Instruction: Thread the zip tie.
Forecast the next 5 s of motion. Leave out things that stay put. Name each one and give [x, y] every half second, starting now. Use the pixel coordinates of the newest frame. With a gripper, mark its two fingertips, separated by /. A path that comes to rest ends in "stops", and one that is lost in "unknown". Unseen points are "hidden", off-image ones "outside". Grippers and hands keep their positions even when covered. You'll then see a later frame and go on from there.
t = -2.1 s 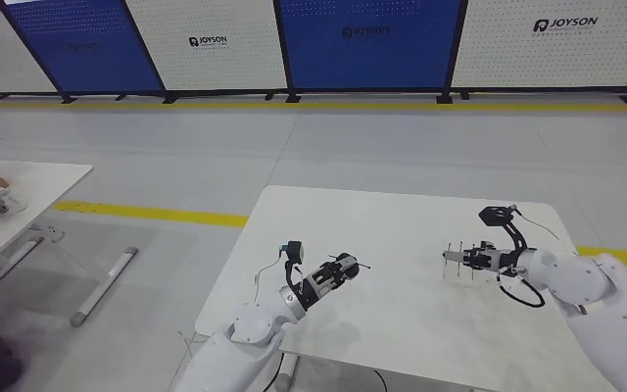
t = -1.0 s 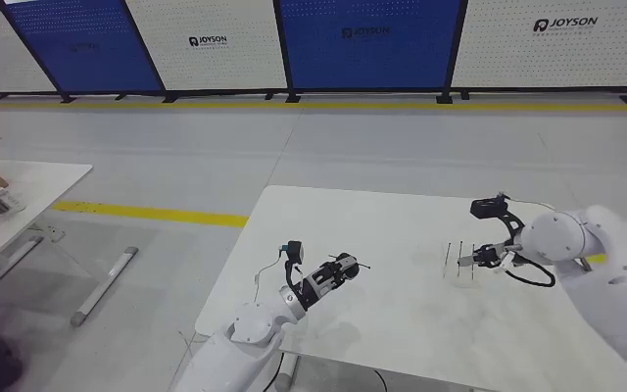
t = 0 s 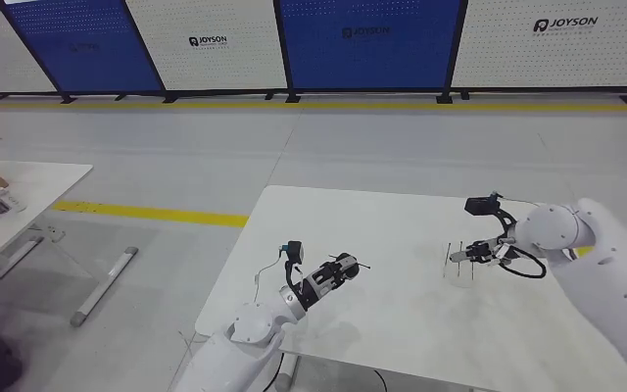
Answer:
robot's right gripper: [450, 260]/[499, 256] [437, 256]/[481, 255] [435, 254]/[477, 251] [435, 244]/[477, 250] [447, 248]/[473, 254] [451, 251]/[474, 257] [450, 253]/[472, 259] [449, 255]/[469, 260] [449, 256]/[467, 262] stops

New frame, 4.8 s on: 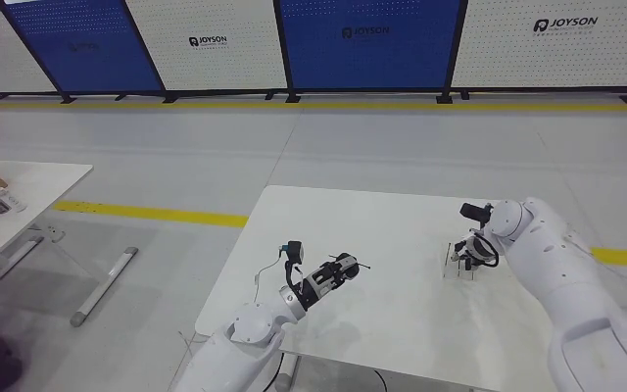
black zip tie: [459, 259] [460, 259] [461, 259] [460, 258] [458, 257] [458, 256] [457, 254] [456, 251] [454, 247] [451, 244] [452, 242]
robot's right gripper: [449, 259]/[466, 264] [454, 262]/[463, 266] [459, 266]/[461, 266] [459, 264]/[459, 264] [458, 262]/[458, 262] [457, 262]/[458, 262] [455, 260]/[456, 260] [452, 256]/[453, 256] [458, 255]/[458, 255] [458, 257]/[459, 257] [450, 242]/[450, 242]

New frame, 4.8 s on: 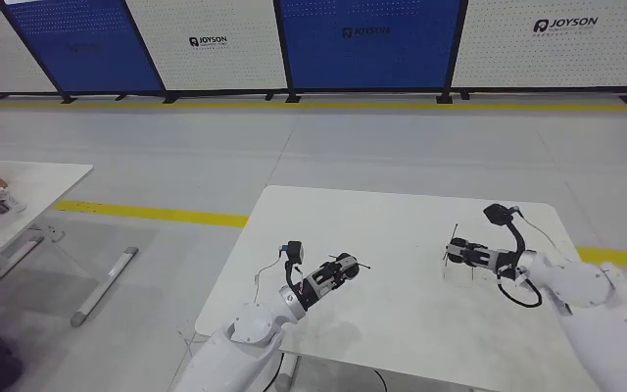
black zip tie: [350, 262] [350, 262] [350, 262] [350, 262] [350, 262] [350, 262] [350, 262] [351, 261] [354, 260] [357, 258] [360, 254]
black zip tie: [450, 242] [455, 242] [449, 233] [441, 228] [442, 239] [446, 248] [446, 248] [446, 248] [446, 247] [447, 246] [428, 250]
robot's left gripper: [357, 257]/[357, 256] [357, 257]/[357, 256] [357, 257]/[357, 256] [357, 257]/[357, 256] [357, 257]/[357, 256] [357, 257]/[357, 256] [357, 257]/[357, 256] [357, 257]/[357, 256] [356, 255]/[356, 255] [365, 253]/[365, 253] [364, 245]/[364, 245]
robot's right gripper: [445, 248]/[446, 248] [452, 247]/[452, 247] [446, 237]/[446, 237] [429, 234]/[429, 234] [433, 238]/[433, 238] [436, 251]/[436, 251] [436, 251]/[436, 251] [436, 251]/[436, 251] [436, 251]/[436, 251] [436, 251]/[436, 251] [419, 250]/[420, 250]

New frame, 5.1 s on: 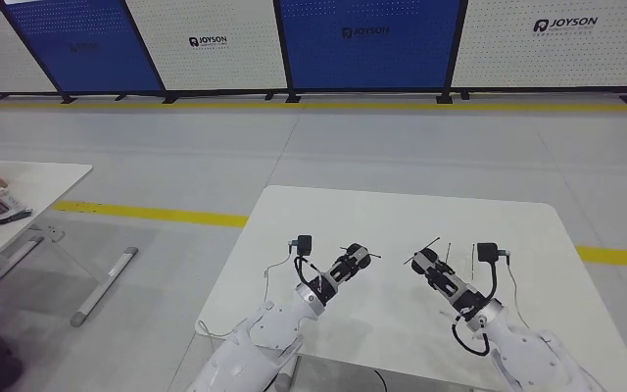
black zip tie: [422, 251] [421, 250] [420, 249] [408, 252] [404, 253] [408, 251] [408, 250] stops
robot's right gripper: [413, 254]/[413, 254] [412, 253]/[412, 253] [409, 250]/[409, 250] [402, 252]/[402, 252] [392, 256]/[392, 256] [401, 249]/[401, 249] [398, 253]/[398, 253] stops

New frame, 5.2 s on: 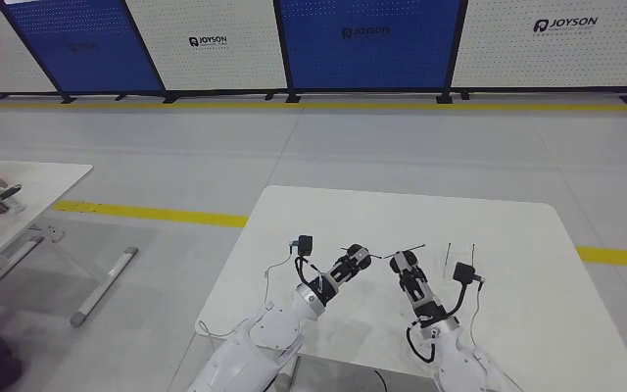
black zip tie: [405, 251] [401, 251] [397, 251] [392, 252] [396, 250] stops

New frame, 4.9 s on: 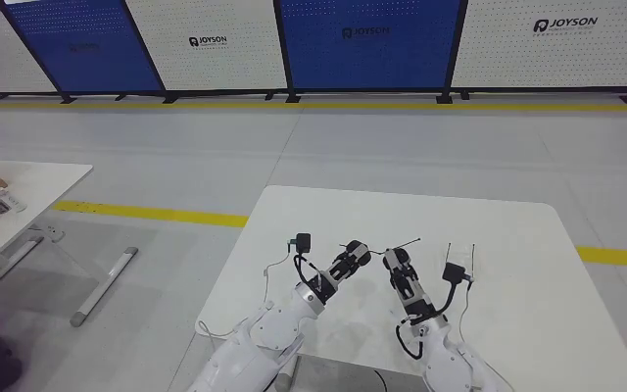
black zip tie: [400, 247] [401, 257] [401, 255] [402, 256] [400, 257] [398, 255] [396, 252] [395, 253] [392, 253] [388, 254] [386, 254]

